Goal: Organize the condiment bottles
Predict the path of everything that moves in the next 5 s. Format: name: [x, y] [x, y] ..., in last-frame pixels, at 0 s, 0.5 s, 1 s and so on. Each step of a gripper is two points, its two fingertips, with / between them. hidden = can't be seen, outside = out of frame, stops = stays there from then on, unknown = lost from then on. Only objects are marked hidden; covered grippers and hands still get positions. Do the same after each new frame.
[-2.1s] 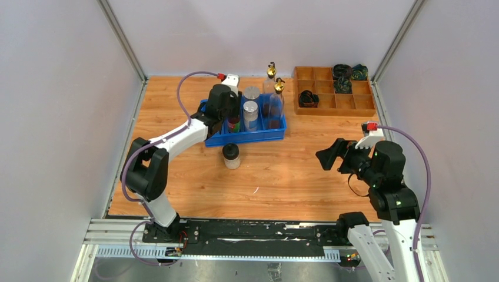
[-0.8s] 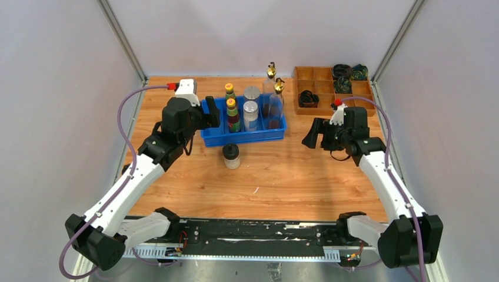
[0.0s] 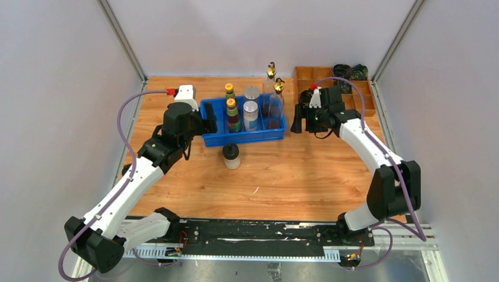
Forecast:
blue divided bin: [243, 122] [243, 122] [243, 122] [243, 122] [243, 122] [243, 122] [244, 123] [248, 126] [254, 132] [259, 138] [260, 140]
yellow-capped sauce bottle: [232, 116] [232, 116] [232, 116] [232, 116] [232, 116] [232, 116] [234, 117] [238, 121] [244, 128] [249, 135] [250, 137]
yellow-capped sauce bottle: [231, 100] [231, 100] [231, 100] [231, 100] [231, 100] [231, 100] [233, 101] [237, 104] [244, 111] [249, 116] [250, 118]
silver-lidded shaker: [250, 116] [250, 116] [250, 116] [250, 116] [250, 116] [250, 116] [252, 118] [256, 122] [262, 130] [268, 136] [269, 138]
silver-lidded shaker: [251, 101] [251, 101] [251, 101] [251, 101] [251, 101] [251, 101] [253, 102] [258, 106] [265, 113] [271, 120] [272, 121]
gold-spouted glass bottle: [275, 107] [275, 107] [275, 107] [275, 107] [275, 107] [275, 107] [277, 110] [282, 115] [289, 124] [294, 132] [295, 133]
gold-spouted glass bottle: [269, 91] [269, 91] [269, 91] [269, 91] [269, 91] [269, 91] [271, 93] [276, 98] [283, 106] [290, 113] [291, 115]
black-capped white jar: [231, 156] [231, 156] [231, 156] [231, 156] [231, 156] [231, 156] [231, 156] [231, 156] [232, 159] [232, 165] [233, 167]
robot's left gripper: [192, 118]/[215, 117] [193, 119]/[216, 118] [192, 119]/[215, 118] [192, 119]/[215, 118] [191, 119]/[214, 119] [189, 120]/[212, 119] [188, 121]/[211, 120] [186, 121]/[209, 120] [183, 124]/[206, 123] [184, 127]/[207, 125] [183, 132]/[205, 130]
robot's right gripper: [291, 130]/[308, 129] [279, 126]/[294, 125] [277, 123]/[290, 123] [279, 126]/[291, 126] [281, 125]/[289, 126] [282, 125]/[286, 126] [283, 126]/[286, 127] [288, 133]/[291, 133] [295, 142]/[297, 142] [301, 149]/[303, 149] [304, 151]/[307, 151]

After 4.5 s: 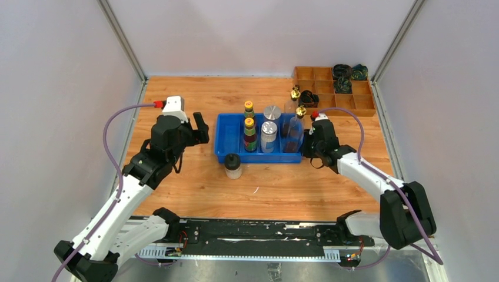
robot's left gripper: [184, 127]/[207, 125] [183, 132]/[205, 130] [183, 134]/[205, 131] [183, 134]/[205, 132] [182, 134]/[205, 133] stops
robot's right gripper: [301, 149]/[304, 149] [304, 151]/[307, 151] [310, 148]/[322, 148] [302, 132]/[314, 129] [296, 122]/[309, 119] [293, 118]/[307, 117] [295, 116]/[305, 116] [296, 117]/[304, 117] [290, 121]/[298, 118] [298, 125]/[306, 121] [292, 131]/[302, 126]

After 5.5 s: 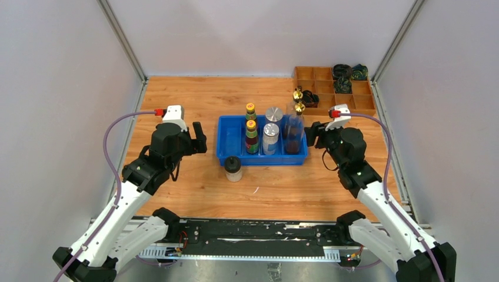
robot's left gripper: [182, 138]/[205, 136] [181, 138]/[205, 136] [179, 138]/[204, 136] [179, 138]/[204, 136] [179, 138]/[204, 136] [180, 138]/[204, 136] [178, 137]/[203, 135] [179, 138]/[204, 137] [177, 145]/[202, 143] [173, 143]/[197, 137] [153, 151]/[177, 141]
robot's right gripper: [306, 127]/[321, 124] [297, 128]/[312, 126] [290, 118]/[305, 116] [296, 116]/[306, 116] [293, 116]/[303, 115] [287, 118]/[310, 116] [305, 132]/[326, 130] [297, 158]/[315, 153] [292, 163]/[310, 157] [289, 166]/[306, 158] [284, 169]/[300, 161]

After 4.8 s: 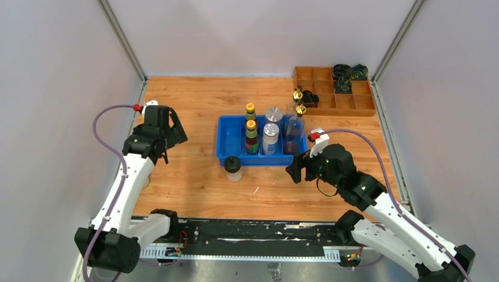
black-capped white jar: [137, 176] [137, 176] [137, 176] [137, 176] [137, 176] [137, 176] [140, 171] [145, 161] [157, 150] [177, 143] [191, 148]
robot's left gripper: [157, 146]/[180, 136] [149, 154]/[173, 143] [132, 156]/[154, 141] [124, 180]/[142, 162] [125, 187]/[141, 168] [125, 184]/[139, 165] [124, 178]/[137, 162] [129, 168]/[139, 155] [146, 148]/[158, 138] [172, 137]/[185, 131] [181, 144]/[195, 139]
robot's right gripper: [286, 168]/[303, 160] [282, 169]/[298, 161] [281, 172]/[296, 164] [280, 174]/[295, 166] [281, 175]/[296, 167] [282, 177]/[297, 168] [282, 179]/[297, 171] [281, 180]/[297, 171] [285, 180]/[300, 171] stops

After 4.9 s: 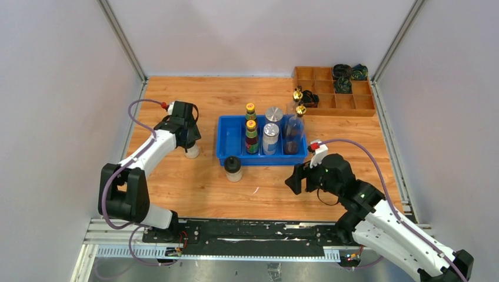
black-capped white jar: [190, 146] [192, 151] [191, 153] [193, 144] [208, 114] [231, 116] [231, 127] stops
robot's left gripper: [180, 142]/[195, 137] [182, 147]/[197, 143] [181, 150]/[196, 145] [181, 138]/[197, 134] [198, 101]/[215, 99] [225, 105]/[241, 106] [225, 117]/[240, 119] [224, 116]/[239, 117] [225, 121]/[239, 122] [222, 122]/[242, 124] [213, 110]/[236, 110]

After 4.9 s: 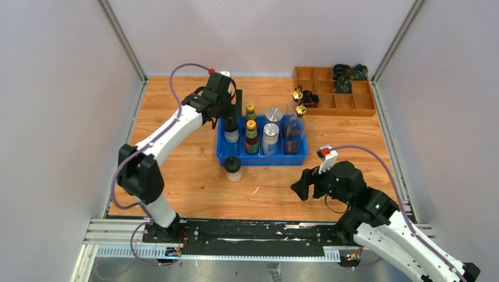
robot's left gripper: [216, 113]/[239, 113] [202, 136]/[225, 135] [198, 142]/[221, 139] [197, 145]/[220, 143] [197, 146]/[220, 143] [198, 145]/[221, 142] [198, 146]/[221, 144] [199, 146]/[221, 144] [198, 146]/[220, 144] [200, 151]/[222, 152] [214, 162]/[235, 167]
robot's right gripper: [291, 186]/[307, 179] [292, 172]/[310, 168] [300, 155]/[310, 155] [301, 152]/[311, 153] [305, 151]/[307, 151] [308, 151]/[309, 151] [313, 152]/[314, 152] [314, 154]/[315, 154] [311, 155]/[324, 157] [313, 148]/[333, 150] [311, 150]/[332, 150]

